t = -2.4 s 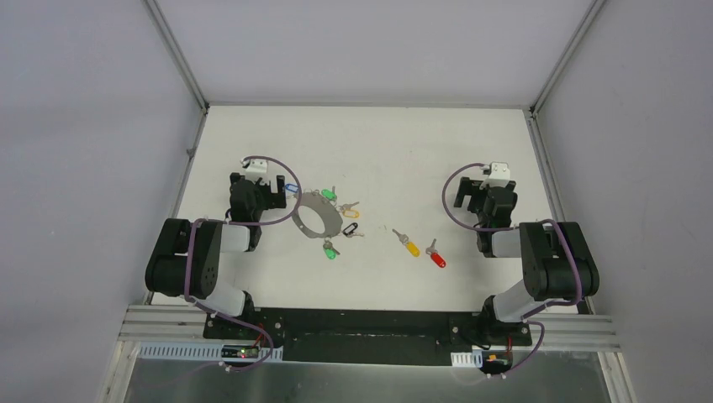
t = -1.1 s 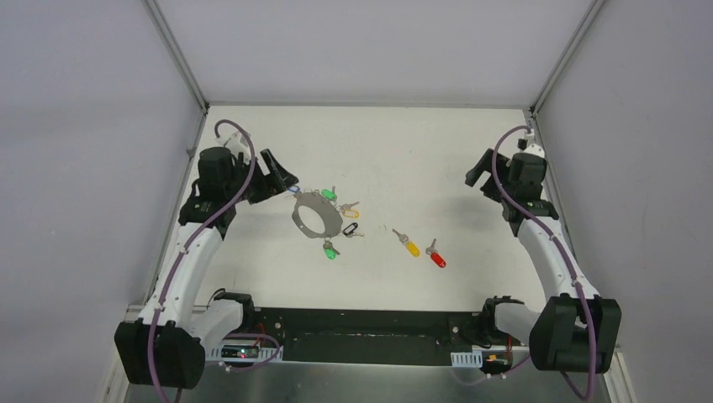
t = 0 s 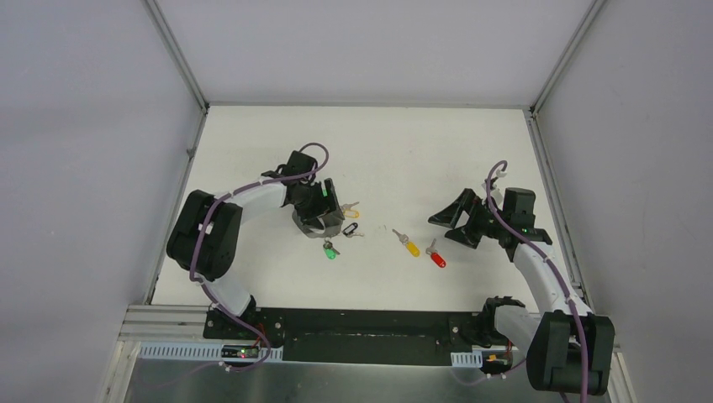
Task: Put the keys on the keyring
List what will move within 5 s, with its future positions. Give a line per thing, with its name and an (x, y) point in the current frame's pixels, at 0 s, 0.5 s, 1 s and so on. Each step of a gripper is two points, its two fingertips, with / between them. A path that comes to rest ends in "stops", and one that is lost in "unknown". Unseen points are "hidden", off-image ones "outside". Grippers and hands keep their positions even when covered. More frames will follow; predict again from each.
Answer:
metal keyring plate with tagged keys: (317, 216) (325, 242) (325, 243) (325, 243) (325, 243) (325, 243) (325, 243) (325, 243) (325, 240) (324, 236) (323, 232)
robot's left gripper: (324, 226)/(344, 218) (330, 255)/(351, 248) (326, 248)/(345, 241) (307, 251)/(322, 240) (297, 260)/(311, 249) (294, 252)/(309, 241) (293, 233)/(306, 228) (296, 221)/(305, 218) (300, 221)/(305, 220) (303, 220)/(303, 220) (304, 206)/(304, 206)
robot's right gripper: (430, 219)/(445, 233) (428, 219)/(442, 234) (422, 227)/(438, 243) (387, 229)/(408, 236) (342, 224)/(361, 225) (338, 214)/(355, 217) (333, 211)/(350, 215) (330, 211)/(347, 216) (328, 211)/(345, 216) (328, 209)/(345, 214) (330, 206)/(348, 211)

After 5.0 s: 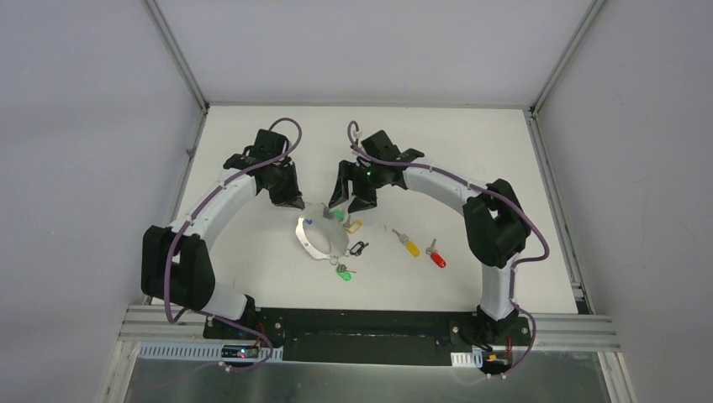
metal keyring plate with tagged keys: (323, 232) (301, 202) (328, 217) (330, 231) (331, 244) (324, 235) (318, 224) (328, 237) (320, 218) stops
robot's left gripper: (304, 204)/(304, 204) (305, 184)/(306, 184) (313, 185)/(313, 185) (319, 206)/(320, 206) (324, 217)/(324, 217) (322, 213)/(322, 213) (321, 206)/(321, 207) (319, 203)/(319, 203) (314, 197)/(314, 198) (312, 195)/(312, 195) (310, 193)/(310, 193)
robot's right gripper: (331, 205)/(348, 210) (332, 183)/(348, 182) (339, 187)/(350, 177) (338, 198)/(342, 183) (330, 210)/(331, 199) (327, 212)/(327, 201) (327, 212)/(326, 198) (323, 206)/(321, 201) (326, 201)/(324, 196) (325, 204)/(322, 198) (321, 209)/(319, 203)

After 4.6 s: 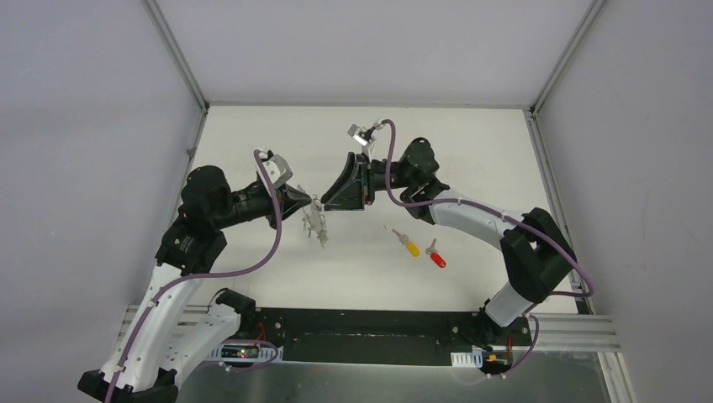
metal keyring plate with tagged keys: (315, 218) (315, 220) (314, 222) (313, 224) (314, 221) (312, 225) (312, 228) (313, 231) (314, 233) stops
robot's left gripper: (311, 195)/(312, 195) (310, 193)/(310, 194) (308, 191)/(309, 192) (307, 193)/(307, 193) (305, 194)/(305, 194) (303, 201)/(303, 201) (300, 207)/(300, 207) stops
robot's right gripper: (323, 205)/(321, 200) (320, 209)/(318, 204) (315, 208)/(314, 207) (315, 208)/(314, 208) (318, 202)/(318, 199) (341, 198)/(346, 196) (320, 225)/(324, 228) (313, 231)/(317, 234) (319, 227)/(321, 229) (316, 227)/(318, 229) (312, 228)/(315, 230)

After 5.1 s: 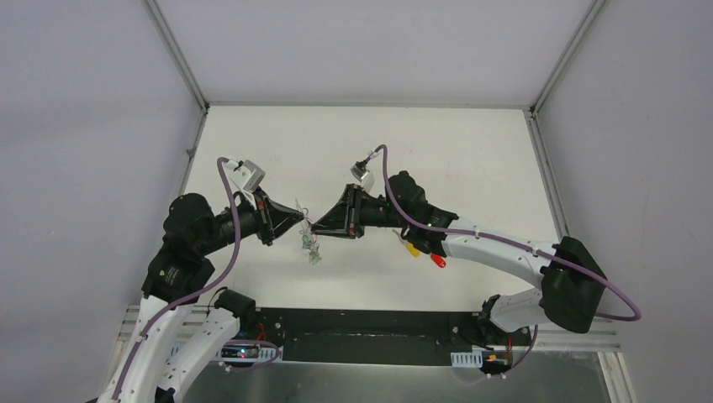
metal keyring plate with tagged keys: (309, 236) (313, 242) (314, 242) (331, 247) (337, 254) (336, 260) (332, 254) (331, 254) (328, 254) (317, 246) (312, 247)
robot's left gripper: (303, 211)/(303, 211) (302, 211)/(303, 211) (304, 214)/(304, 214) (314, 220)/(314, 220) (315, 221)/(322, 225) (321, 219)/(326, 229) (331, 228)/(332, 239) (337, 231)/(337, 234) (335, 229)/(335, 229) (322, 214)/(323, 215) (318, 214)/(318, 214)
robot's right gripper: (311, 228)/(314, 230) (311, 226)/(311, 226) (318, 225)/(318, 225) (331, 230)/(332, 230) (336, 232)/(336, 232) (338, 232)/(338, 232) (337, 233)/(337, 233) (334, 232)/(334, 232) (340, 232)/(351, 220) (348, 233)/(356, 219) (326, 220)/(329, 214)

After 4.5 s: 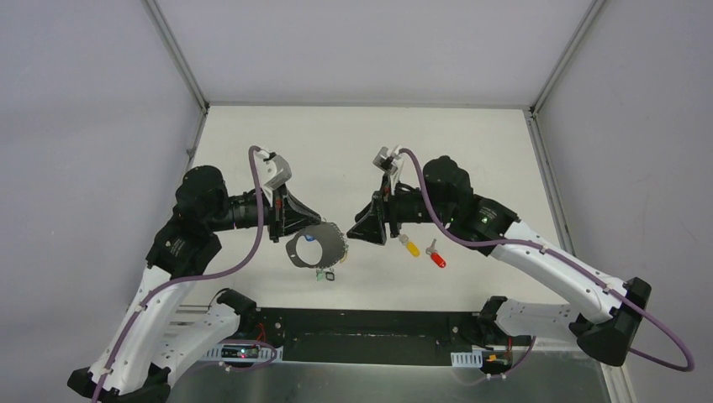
metal keyring plate with tagged keys: (316, 246) (312, 248) (309, 250) (309, 251) (309, 252) (325, 252) (334, 254) (333, 262) (336, 263) (338, 252) (342, 256)
robot's left gripper: (322, 214)/(322, 215) (318, 214)/(318, 215) (317, 217)/(317, 218) (317, 219)/(317, 219) (317, 219)/(317, 220) (318, 210)/(325, 222) (317, 221)/(321, 243) (318, 230)/(319, 249) (323, 218)/(325, 233) (331, 218)/(332, 228) (340, 220)/(341, 229)
robot's right gripper: (347, 232)/(354, 219) (325, 220)/(328, 214) (319, 220)/(320, 218) (317, 223)/(320, 218) (317, 220)/(317, 220) (330, 226)/(330, 226) (338, 231)/(338, 231) (349, 242)/(348, 242) (344, 230)/(344, 230) (343, 224)/(343, 224) (342, 221)/(342, 221)

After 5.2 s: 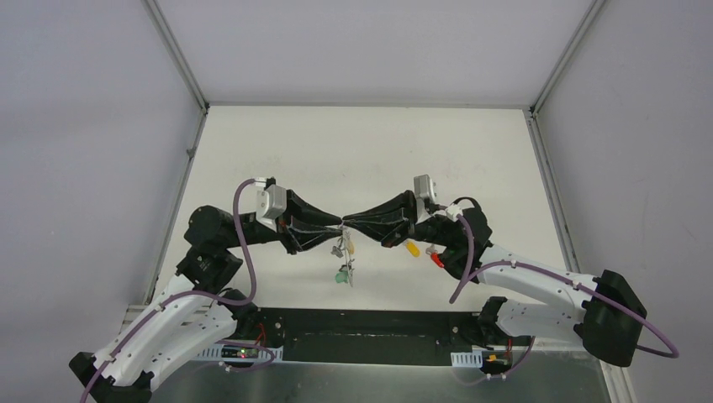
metal keyring plate with tagged keys: (346, 255) (341, 248) (349, 260) (352, 267) (355, 265) (355, 267) (348, 268) (337, 273) (334, 268) (333, 264) (340, 254)
robot's left gripper: (342, 218)/(343, 228) (336, 212)/(339, 224) (341, 216)/(343, 228) (353, 239)/(353, 248) (349, 230)/(350, 241) (354, 238)/(354, 244) (350, 243)/(350, 243) (338, 247)/(338, 248) (330, 247)/(330, 248) (329, 241)/(330, 241) (343, 226)/(343, 227)
robot's right gripper: (343, 218)/(343, 218) (347, 219)/(347, 219) (352, 233)/(352, 233) (353, 241)/(353, 241) (352, 241)/(352, 241) (352, 241)/(352, 241) (349, 249)/(353, 223) (361, 249)/(367, 208) (362, 254)/(367, 214) (358, 258)/(362, 220) (351, 245)/(352, 227)

